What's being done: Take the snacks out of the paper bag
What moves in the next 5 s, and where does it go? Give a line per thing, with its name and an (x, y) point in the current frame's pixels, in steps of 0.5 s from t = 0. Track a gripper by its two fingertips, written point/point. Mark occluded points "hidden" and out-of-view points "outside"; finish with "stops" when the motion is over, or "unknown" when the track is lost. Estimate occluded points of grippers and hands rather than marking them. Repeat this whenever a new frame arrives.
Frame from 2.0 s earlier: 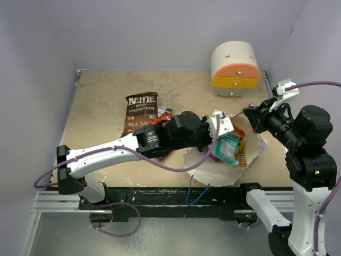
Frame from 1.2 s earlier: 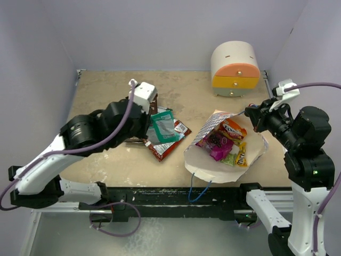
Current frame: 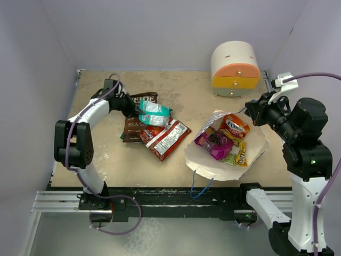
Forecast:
teal snack packet: (155, 113) (147, 120) (147, 122) (147, 122) (147, 122) (147, 122) (147, 122) (147, 122) (147, 122) hidden hidden
purple snack packet: (214, 143) (214, 142) (214, 143) (215, 143) hidden (213, 142) (212, 140) (214, 140) (222, 143) (201, 127) (153, 127)
small green packet: (230, 156) (230, 156) (230, 156) (230, 156) hidden hidden hidden hidden (221, 158) stops
orange Fox's candy bag: (233, 129) (234, 127) (234, 128) (233, 129) (233, 129) (233, 129) (233, 129) (231, 132) (225, 141) (220, 141) (220, 139)
robot's left gripper: (145, 114)/(145, 114) (131, 121)/(137, 115) (160, 123)/(167, 122) (221, 149)/(224, 161) (224, 147)/(223, 160) (226, 147)/(224, 162) (221, 145)/(221, 157) (220, 146)/(220, 146) (220, 139)/(220, 139) (198, 114)/(198, 114) (166, 96)/(166, 96)
robot's right gripper: (247, 102)/(247, 102) (246, 99)/(246, 99) (244, 100)/(244, 100) (244, 101)/(244, 101) (243, 103)/(243, 103) (243, 104)/(243, 104) (243, 105)/(243, 105) (243, 105)/(243, 105) (243, 109)/(243, 109) (244, 109)/(244, 109) (246, 111)/(246, 111)

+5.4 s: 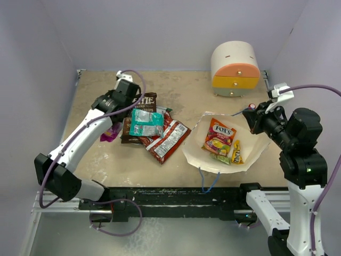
checkered paper bag: (226, 143) (227, 145) (226, 147) (221, 150) (221, 153) (233, 146) (242, 137) (230, 143) (231, 146) stops
purple snack packet: (112, 128) (113, 128) (119, 128) (120, 126) stops
small green packet: (221, 158) (220, 159) (219, 160) (219, 160) (219, 162) (224, 158) (234, 151) (226, 152) (227, 156) stops
orange Fox's candy bag: (220, 137) (220, 138) (219, 139) (218, 141) (218, 143) (228, 138) (254, 134) hidden (235, 139) stops
yellow M&M's packet: (237, 153) (237, 153) (237, 153) (237, 154) (237, 155) (237, 154) hidden hidden (249, 153) stops
robot's left gripper: (114, 109)/(114, 109) (114, 113)/(115, 113) (123, 121)/(138, 118) (149, 118)/(160, 122) (169, 118)/(178, 124) (163, 117)/(173, 124) (162, 117)/(173, 123) (164, 121)/(175, 130) (204, 158)/(210, 177) (220, 160)/(218, 172) (224, 159)/(222, 169)
robot's right gripper: (244, 110)/(244, 110) (245, 110)/(245, 110) (244, 112)/(244, 112) (228, 131)/(228, 131) (231, 128)/(231, 128) (268, 91)/(268, 91) (258, 82)/(258, 82) (228, 121)/(228, 121) (237, 119)/(237, 119) (235, 121)/(235, 121) (234, 122)/(234, 122)

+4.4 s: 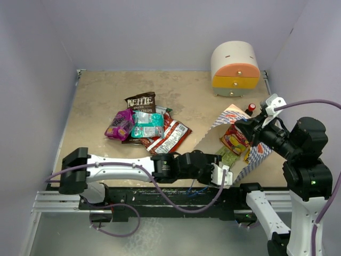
small green packet: (228, 157) (228, 156) (230, 156) hidden hidden hidden (170, 141) hidden (141, 130) hidden (141, 127)
robot's left gripper: (217, 160)/(217, 174) (223, 159)/(221, 169) (221, 154)/(219, 165) (227, 153)/(227, 155) (220, 150)/(220, 150) (194, 153)/(194, 153) (150, 134)/(150, 134) (149, 114)/(149, 114) (144, 117)/(154, 117) (152, 126)/(164, 125) (192, 152)/(201, 163)

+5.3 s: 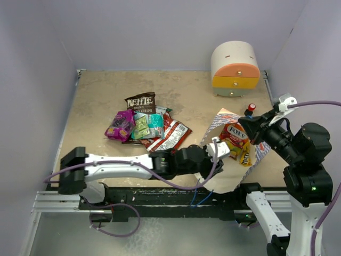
orange Fox's candy bag: (233, 140) (231, 143) (233, 142) (233, 142) (234, 142) (227, 147) (217, 153) (200, 129) (180, 103) (133, 113) (101, 127)
yellow M&M's packet: (246, 155) (244, 160) (243, 160) (242, 158) (242, 155) (238, 155) (232, 154) stops
robot's left gripper: (218, 162)/(222, 169) (228, 152)/(231, 155) (221, 136)/(234, 148) (225, 133)/(238, 145) (231, 140)/(232, 140) (227, 140)/(227, 140) (220, 152)/(220, 152) (213, 149)/(213, 149) (176, 99)/(176, 99) (119, 92)/(119, 92) (94, 127)/(94, 127)
robot's right gripper: (240, 116)/(240, 116) (241, 116)/(241, 116) (239, 116)/(239, 116) (237, 115)/(237, 115) (237, 116)/(237, 116) (244, 117)/(244, 117) (253, 107)/(253, 107) (254, 109)/(254, 109) (262, 115)/(262, 115) (260, 113)/(260, 113) (258, 113)/(258, 113)

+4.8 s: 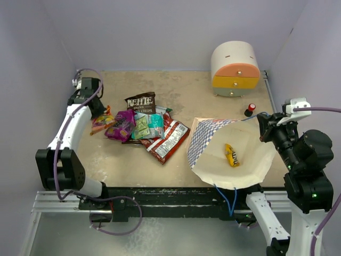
checkered paper bag: (231, 153) (228, 149) (228, 154) (228, 157) (230, 154) (230, 150) (225, 147) (224, 151) (228, 155) (227, 153) (227, 152)
orange Fox's candy bag: (103, 121) (98, 139) (91, 139) (88, 139) stops
yellow M&M's packet: (232, 155) (232, 154) (232, 156) (231, 157) (233, 154) (236, 152) (238, 154) (238, 156) (234, 158) (240, 158) hidden
robot's left gripper: (98, 115)/(98, 115) (94, 136)/(96, 135) (110, 119)/(121, 111) (166, 136)/(179, 135) (214, 156)/(226, 171) (228, 159)/(239, 177) (216, 160)/(228, 177) (226, 159)/(232, 167) (228, 158)/(234, 166) (221, 147)/(229, 162) (228, 151)/(232, 161)
robot's right gripper: (259, 112)/(259, 112) (257, 114)/(257, 114) (254, 115)/(254, 115) (252, 116)/(252, 116) (247, 112)/(247, 112) (264, 98)/(264, 98) (239, 114)/(239, 114) (238, 114)/(238, 114) (239, 114)/(239, 114) (238, 113)/(238, 113) (237, 111)/(237, 111)

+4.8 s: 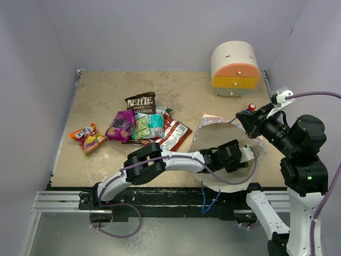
checkered paper bag: (227, 152) (227, 151) (228, 152) (227, 152) (227, 153) (228, 153) (228, 151) (230, 145) (239, 129) (243, 123) (244, 123)
yellow M&M's packet: hidden (242, 157) (242, 157) (242, 157) (241, 156) (235, 155) (221, 153) (202, 123) (173, 96) (138, 93) (103, 103)
robot's left gripper: (229, 148)/(235, 162) (227, 151)/(229, 157) (227, 150)/(231, 159) (233, 151)/(236, 158) (232, 155)/(232, 155) (225, 155)/(225, 155) (210, 157)/(210, 157) (187, 114)/(187, 114) (165, 93)/(165, 93) (128, 93)/(128, 93) (97, 108)/(97, 108)
robot's right gripper: (237, 112)/(237, 112) (237, 109)/(237, 109) (238, 109)/(238, 109) (238, 110)/(238, 110) (238, 110)/(238, 110) (244, 106)/(244, 106) (244, 104)/(244, 104) (248, 95)/(248, 95) (266, 95)/(267, 95) (269, 81)/(287, 87) (266, 86)/(292, 92)

